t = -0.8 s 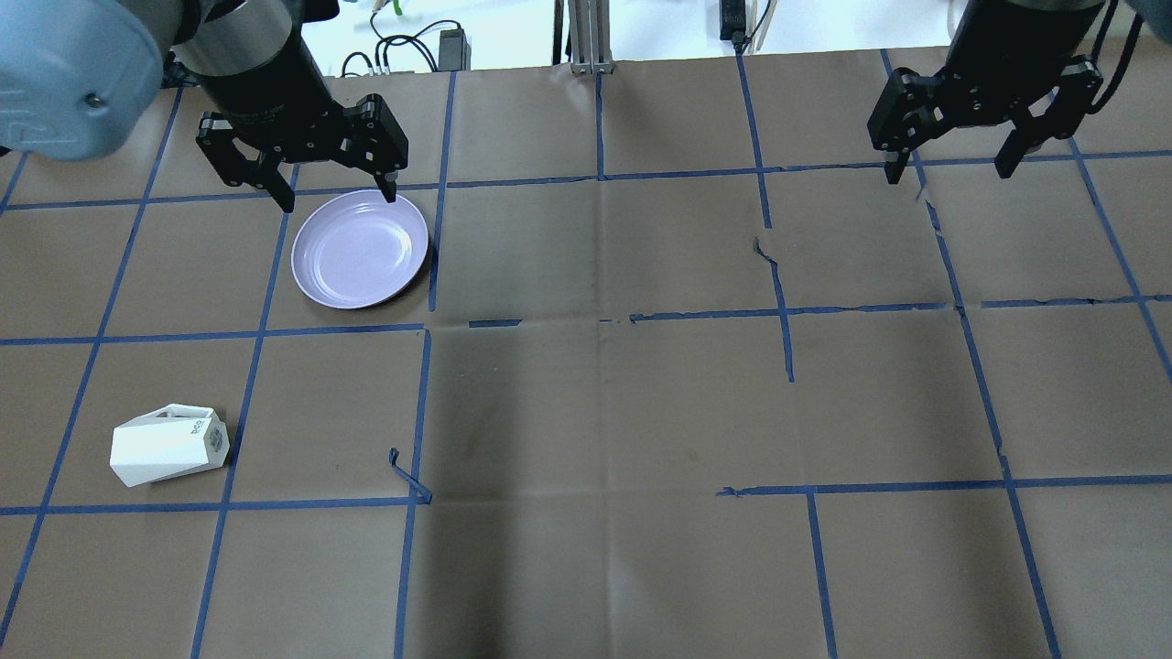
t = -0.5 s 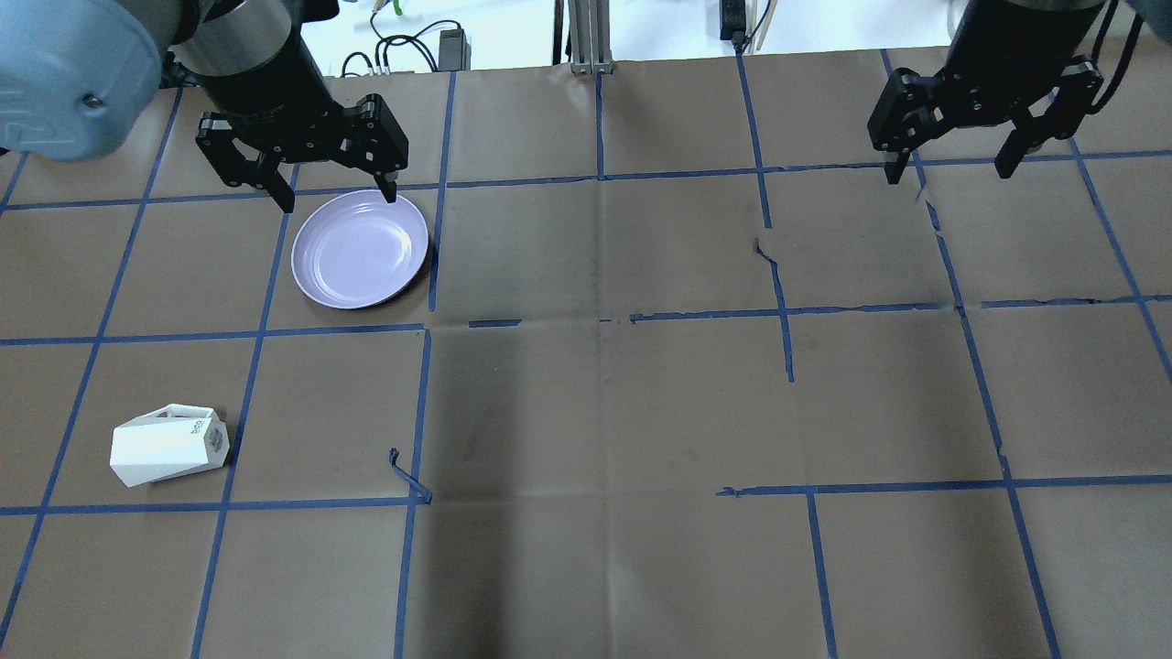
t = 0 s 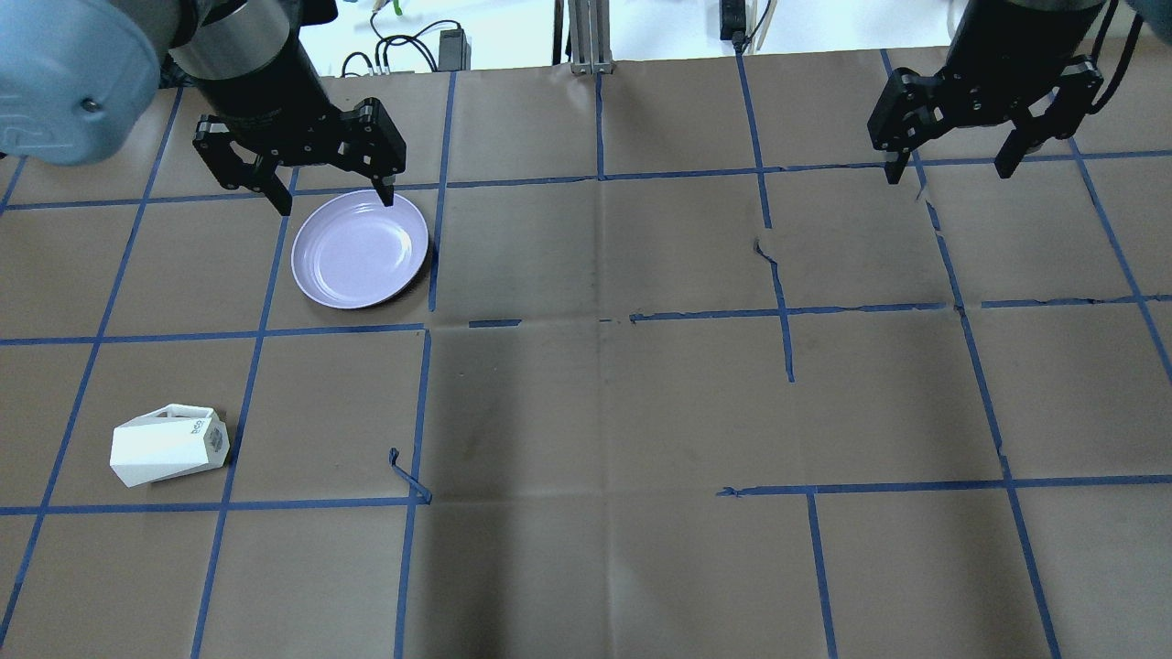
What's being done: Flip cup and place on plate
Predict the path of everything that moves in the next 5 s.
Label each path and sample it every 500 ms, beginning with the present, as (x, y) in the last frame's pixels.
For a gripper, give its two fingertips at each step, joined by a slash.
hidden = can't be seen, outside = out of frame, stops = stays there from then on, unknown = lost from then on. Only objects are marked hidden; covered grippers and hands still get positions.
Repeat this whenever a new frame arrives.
robot's left gripper: (289, 215)/(386, 201) (174, 240)/(272, 229) outside/(88, 295) outside outside (19, 451)/(21, 432) (99, 464)/(75, 450) (140, 474)/(108, 462) (151, 470)/(112, 456) (151, 466)/(128, 460) (140, 460)/(139, 460)

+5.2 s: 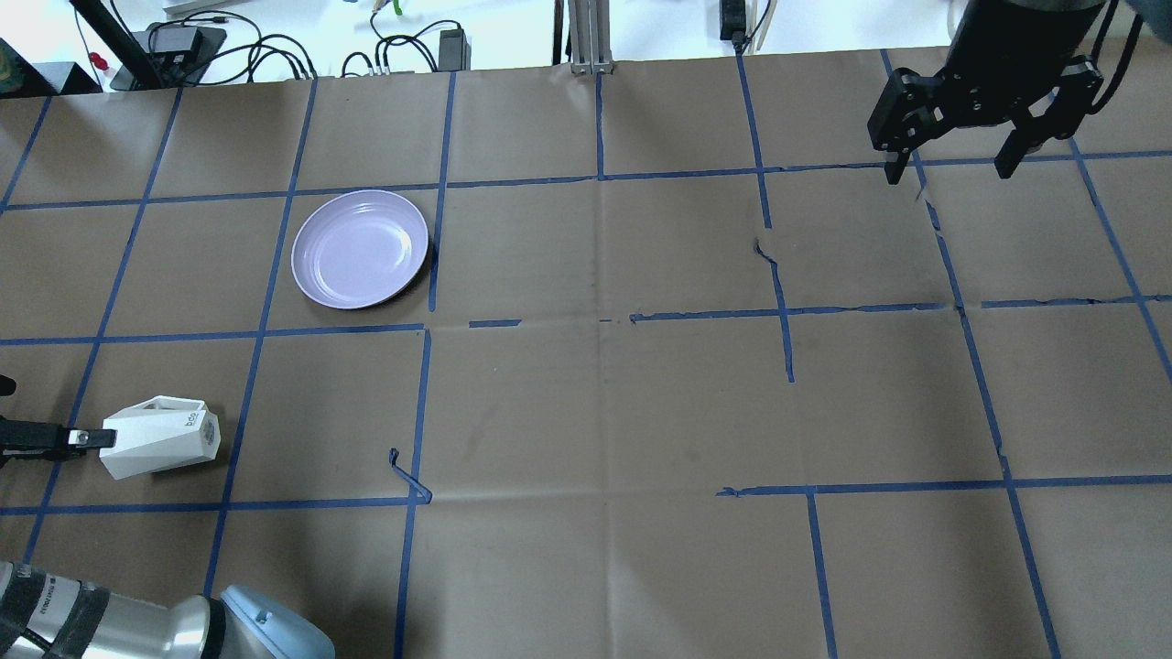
white faceted cup: (159, 438) (99, 373) (85, 306) (126, 262) (255, 181) (310, 194) (338, 229) stops
robot's left gripper: (116, 452)/(115, 452) (10, 403)/(9, 402) (34, 309)/(34, 307) (159, 215)/(161, 214) (282, 157)/(284, 157) (341, 181)/(343, 181) (369, 222)/(371, 222) (357, 224)/(375, 225) (299, 192)/(369, 195) (308, 189)/(395, 184) (329, 208)/(424, 202)

